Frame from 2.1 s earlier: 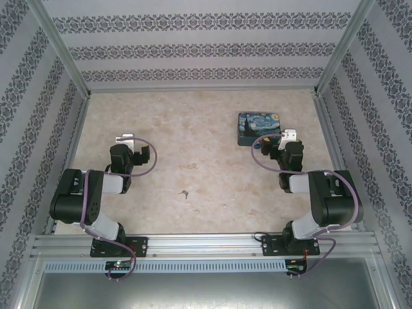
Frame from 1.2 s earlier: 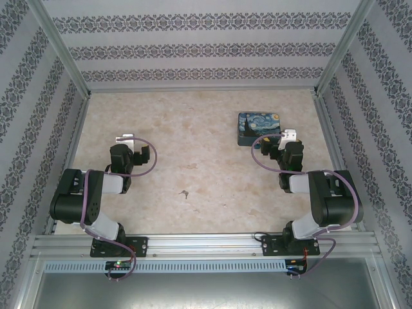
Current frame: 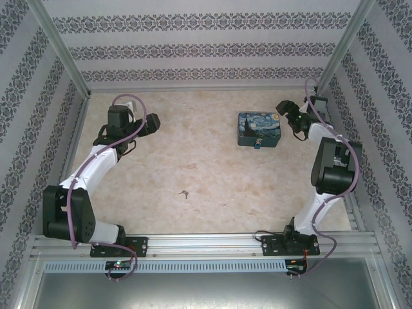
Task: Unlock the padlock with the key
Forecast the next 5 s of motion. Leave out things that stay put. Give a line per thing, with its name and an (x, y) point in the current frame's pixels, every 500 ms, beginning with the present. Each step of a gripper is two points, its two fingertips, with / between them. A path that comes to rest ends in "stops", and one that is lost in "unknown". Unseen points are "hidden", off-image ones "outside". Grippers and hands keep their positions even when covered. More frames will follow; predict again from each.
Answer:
Starry Night tin box: (259, 129) (218, 143) (192, 153) (196, 155) (200, 156) stops
small blue padlock: (257, 145) (222, 158) (195, 169) (195, 171) (197, 172) (200, 173) stops
robot's left gripper: (136, 125)/(156, 119) (149, 132)/(168, 126) (161, 155)/(178, 147) (175, 149)/(191, 140) (180, 147)/(196, 138) (180, 155)/(196, 147) (181, 156)/(197, 147) (178, 153)/(194, 144) (168, 145)/(186, 138) (159, 149)/(178, 143) (145, 153)/(164, 144)
robot's right gripper: (279, 108)/(288, 120) (223, 128)/(234, 136) (215, 131)/(230, 140) (229, 128)/(239, 141) (220, 138)/(235, 144) (211, 150)/(227, 155) (206, 142)/(223, 149) (217, 136)/(234, 143) (237, 134)/(262, 136) (222, 154)/(242, 151) (190, 193)/(204, 184)

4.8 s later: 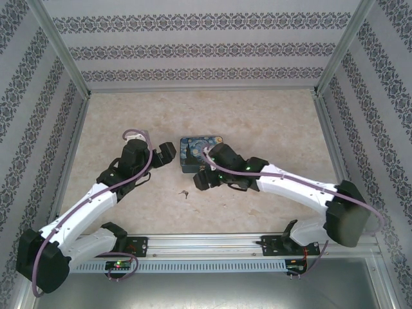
small metal keys on a ring: (184, 194) hidden hidden hidden hidden hidden hidden hidden hidden (196, 194) hidden
robot's left gripper: (152, 154)/(172, 147) (140, 155)/(157, 144) (140, 155)/(157, 143) (139, 155)/(156, 143) (139, 156)/(156, 144) (140, 158)/(157, 146) (144, 161)/(160, 149) (153, 162)/(165, 148) (160, 162)/(171, 148) (169, 169)/(182, 157) (170, 172)/(184, 160)
robot's right gripper: (198, 180)/(214, 173) (182, 196)/(193, 187) (181, 197)/(190, 189) (184, 196)/(190, 189) (185, 191)/(185, 190) (186, 191)/(186, 191) (188, 189)/(188, 189) (194, 171)/(194, 171) (200, 172)/(200, 172) (198, 192)/(198, 192) (193, 194)/(199, 192)

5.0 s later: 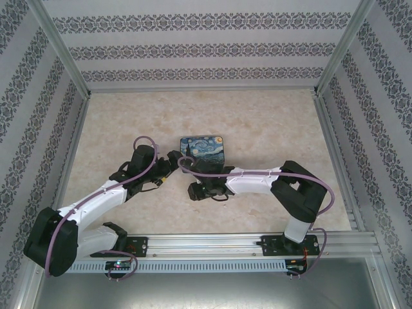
robot's left gripper: (170, 172)/(184, 160) (169, 171)/(183, 158) (168, 171)/(182, 159) (165, 170)/(180, 158) (156, 166)/(172, 153) (147, 165)/(162, 152) (145, 165)/(160, 151) stops
robot's right gripper: (192, 194)/(199, 192) (192, 196)/(200, 193) (195, 195)/(202, 192) (203, 196)/(209, 193) (198, 194)/(210, 189) (194, 193)/(209, 188) (195, 191)/(211, 187) (195, 193)/(211, 189) stops

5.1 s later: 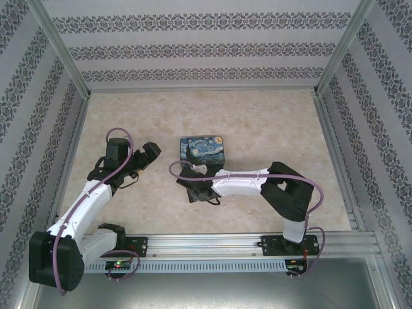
robot's right gripper: (196, 195)/(211, 191) (206, 194)/(222, 191) (208, 194)/(223, 188) (209, 199)/(221, 189) (210, 201)/(221, 191) (209, 201)/(220, 191) (205, 198)/(215, 189) (206, 198)/(216, 188) (207, 198)/(216, 189) (208, 199)/(216, 191) (209, 197)/(212, 194)

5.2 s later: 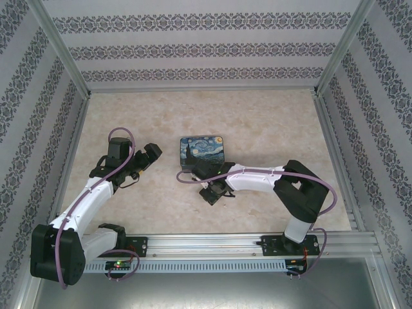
small metal keys on a ring: hidden hidden hidden hidden hidden hidden (188, 153) (188, 153) (188, 151) (187, 146) (188, 129)
robot's left gripper: (145, 166)/(159, 152) (145, 166)/(160, 152) (151, 165)/(163, 150) (169, 163)/(173, 146) (182, 162)/(183, 145) (190, 155)/(189, 142) (189, 152)/(188, 142) (188, 150)/(188, 143) (188, 148)/(188, 146) (185, 143)/(185, 143) (188, 124)/(188, 123)
robot's right gripper: (210, 196)/(211, 195) (214, 197)/(214, 196) (211, 190)/(211, 189) (197, 169)/(197, 169) (190, 163)/(190, 163) (186, 162)/(186, 162) (189, 160)/(190, 160) (190, 160)/(191, 160) (192, 159)/(192, 159) (202, 156)/(213, 156) (201, 135)/(210, 138)

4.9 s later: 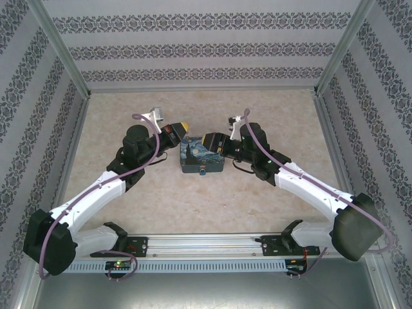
small metal keys on a ring: (188, 129) (191, 126) (190, 126) (190, 126) (189, 127) (188, 128) (193, 131) (199, 132) (202, 134) (204, 135) (204, 137)
robot's left gripper: (187, 125)/(187, 125) (189, 117)/(189, 117) (190, 118)/(190, 118) (189, 116)/(189, 116) (189, 117)/(189, 117) (182, 123)/(187, 117) (187, 124)/(191, 119) (189, 129)/(194, 124) (182, 163)/(190, 161) (189, 182)/(201, 184) (196, 174)/(207, 176)
robot's right gripper: (203, 139)/(213, 143) (197, 125)/(201, 128) (195, 120)/(197, 123) (191, 123)/(193, 125) (189, 124)/(189, 125) (191, 126)/(191, 126) (196, 131)/(196, 131) (197, 136)/(198, 136) (211, 127)/(212, 127) (207, 134)/(207, 134) (207, 136)/(207, 137)

